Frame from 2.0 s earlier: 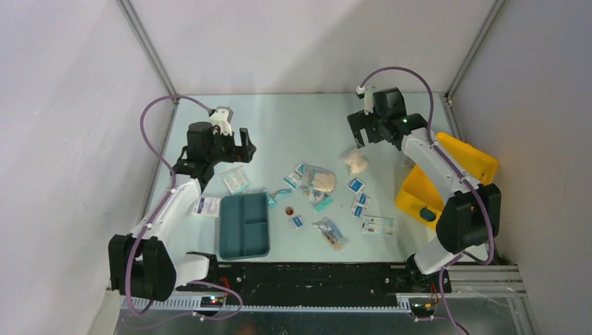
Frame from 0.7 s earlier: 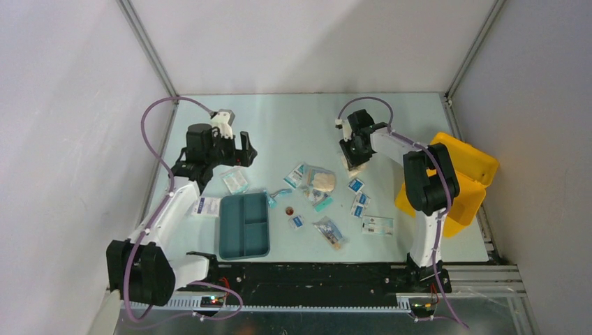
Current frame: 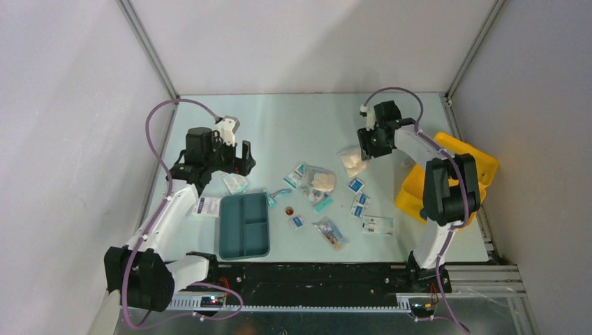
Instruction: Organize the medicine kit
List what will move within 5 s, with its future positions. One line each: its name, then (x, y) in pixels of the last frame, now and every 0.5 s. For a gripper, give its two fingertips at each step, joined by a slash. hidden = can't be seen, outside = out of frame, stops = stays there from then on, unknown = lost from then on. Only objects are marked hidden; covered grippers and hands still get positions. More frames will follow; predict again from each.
clear bag of white material: (352, 161) (350, 160) (367, 135) (415, 161) (427, 176) (423, 184) (422, 187) (426, 190) (426, 191) hidden hidden
robot's right gripper: (362, 159)/(373, 156) (360, 170)/(364, 169) (374, 149)/(374, 149) (436, 168)/(436, 168) (431, 190)/(431, 190) (424, 191)/(424, 191) (410, 191)/(413, 192) (411, 185)/(429, 191) (396, 163)/(422, 164) (322, 178)/(336, 162) (301, 182)/(313, 169)

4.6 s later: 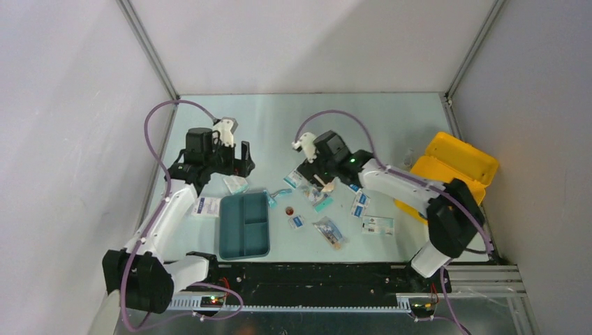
clear bag of beige bandages: (320, 180) hidden hidden hidden (341, 157) (396, 143) (415, 180) (415, 185) (420, 192) stops
robot's right gripper: (313, 181)/(326, 164) (298, 185)/(310, 171) (299, 187)/(308, 177) (307, 178)/(307, 178) (340, 140)/(340, 140) (409, 134)/(409, 134) (421, 182)/(421, 182) (421, 186)/(421, 186) (429, 191)/(429, 191) (429, 184)/(429, 184) (432, 180)/(432, 180)

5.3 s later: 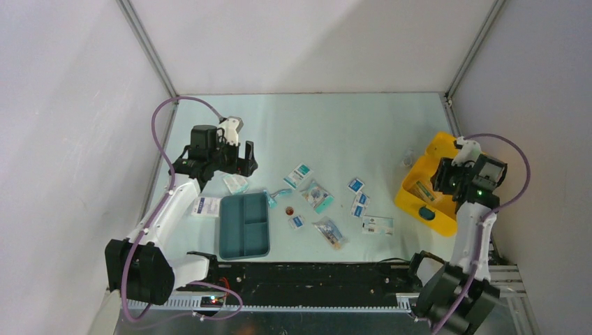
clear pouch with teal strip: (316, 195) (316, 195) (316, 195) (311, 194) (308, 193) (312, 191) (350, 155) (419, 181) (443, 197) (443, 200) (444, 201)
robot's left gripper: (234, 159)/(256, 165) (248, 164)/(268, 172) (249, 164)/(269, 174) (247, 165)/(268, 175) (245, 164)/(267, 174) stops
robot's right gripper: (432, 178)/(443, 179) (377, 171)/(393, 162) (332, 193)/(339, 183) (320, 198)/(325, 188) (311, 202)/(319, 190) (311, 192)/(311, 192) (354, 157)/(354, 157) (449, 184)/(449, 184) (449, 206)/(449, 206) (443, 201)/(454, 204) (444, 179)/(462, 183)

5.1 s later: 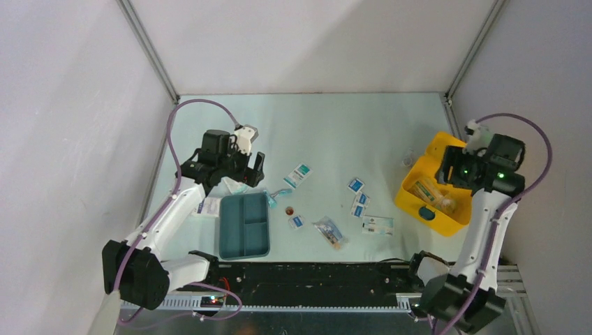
flat translucent gauze packet: (235, 180) (235, 180) (235, 180) (236, 180) (238, 179) (240, 179) (246, 177) stops
robot's left gripper: (241, 165)/(263, 175) (218, 168)/(240, 174) (204, 178)/(227, 181) (208, 192)/(226, 185) (219, 187)/(231, 180) (230, 182)/(230, 182) (239, 170)/(239, 170) (239, 167)/(254, 164) (235, 182)/(247, 177) stops
robot's right gripper: (436, 175)/(455, 177) (361, 177)/(374, 168) (352, 182)/(363, 171) (353, 184)/(364, 174) (353, 184)/(364, 175) (353, 184)/(365, 174) (351, 170)/(363, 164) (317, 169)/(327, 165) (271, 172)/(281, 171) (258, 183)/(268, 184) (261, 184)/(261, 184)

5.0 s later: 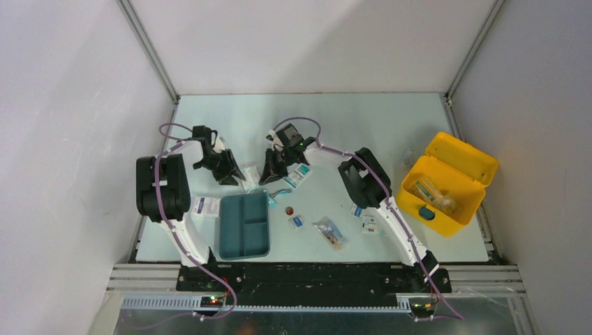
flat translucent gauze packet: (249, 178) (293, 132) (401, 121) (427, 166) (430, 183) (428, 187) (428, 189) (428, 190) (428, 190) hidden hidden
robot's left gripper: (238, 184)/(245, 179) (226, 164)/(240, 157) (236, 165)/(251, 163) (235, 164)/(251, 162) (236, 164)/(251, 162) (236, 164)/(252, 162) (237, 164)/(252, 162) (241, 161)/(258, 162) (263, 169)/(279, 178) (269, 176)/(283, 182) (278, 169)/(293, 172)
robot's right gripper: (261, 184)/(261, 184) (297, 149)/(297, 149) (400, 132)/(400, 132) (435, 182)/(435, 182) (427, 186)/(427, 186) (419, 189)/(419, 189) (419, 182)/(425, 190) (433, 166)/(450, 177) (376, 152)/(398, 147) (348, 169)/(364, 160) (353, 168)/(369, 160)

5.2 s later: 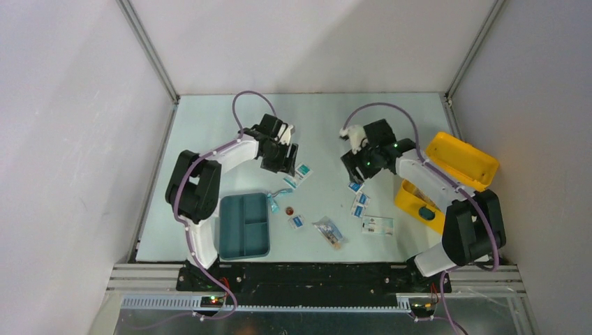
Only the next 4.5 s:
small clear bag with tape roll: hidden hidden hidden (402, 161) (396, 157) (389, 153) (385, 151) hidden (446, 203) (448, 204)
robot's right gripper: (351, 180)/(364, 170) (363, 188)/(374, 174) (390, 164)/(404, 153) (396, 161)/(408, 151) (403, 164)/(411, 159) (383, 163)/(387, 161) (389, 146)/(393, 144) (446, 180)/(451, 179) (441, 202)/(446, 202) (445, 199)/(454, 199)

